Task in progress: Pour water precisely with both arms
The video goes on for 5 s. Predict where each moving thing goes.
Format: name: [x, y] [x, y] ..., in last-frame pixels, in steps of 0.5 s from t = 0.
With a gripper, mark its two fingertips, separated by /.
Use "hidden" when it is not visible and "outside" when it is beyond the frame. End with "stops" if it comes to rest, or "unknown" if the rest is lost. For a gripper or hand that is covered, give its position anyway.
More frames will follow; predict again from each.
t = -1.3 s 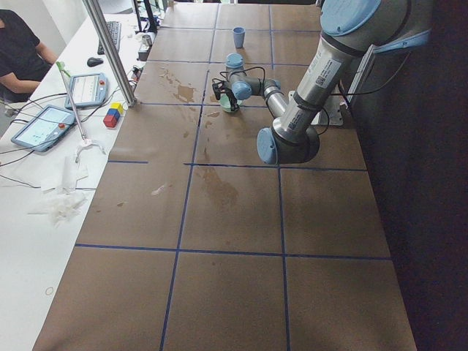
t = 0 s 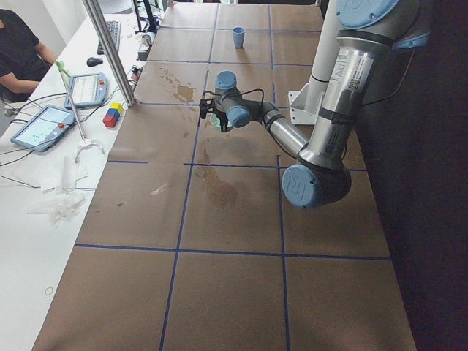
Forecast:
light green bowl: [221, 121] [217, 152] hidden hidden hidden hidden hidden hidden hidden hidden hidden
robot's left gripper: [224, 133]/[224, 132] [219, 159]/[219, 158] [213, 186]/[213, 186] [215, 200]/[215, 199] [215, 208]/[215, 208] [216, 209]/[217, 208] [217, 210]/[219, 204] [215, 214]/[221, 195] [208, 222]/[214, 199] [211, 246]/[219, 221] [222, 255]/[228, 228]
robot's right gripper: outside [229, 1]/outside [232, 2]/outside outside outside outside outside outside outside outside outside

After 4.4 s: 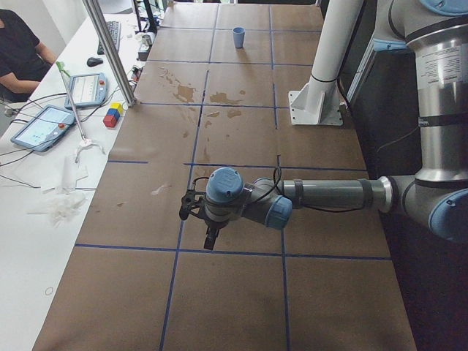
robot's left gripper: [210, 242]/[217, 217] [219, 254]/[226, 227] [229, 257]/[233, 229] [230, 256]/[234, 228] [228, 255]/[232, 228] [228, 257]/[232, 229] [227, 257]/[231, 230] [227, 260]/[232, 233] [226, 262]/[233, 235] [228, 257]/[235, 231] [229, 248]/[236, 222]

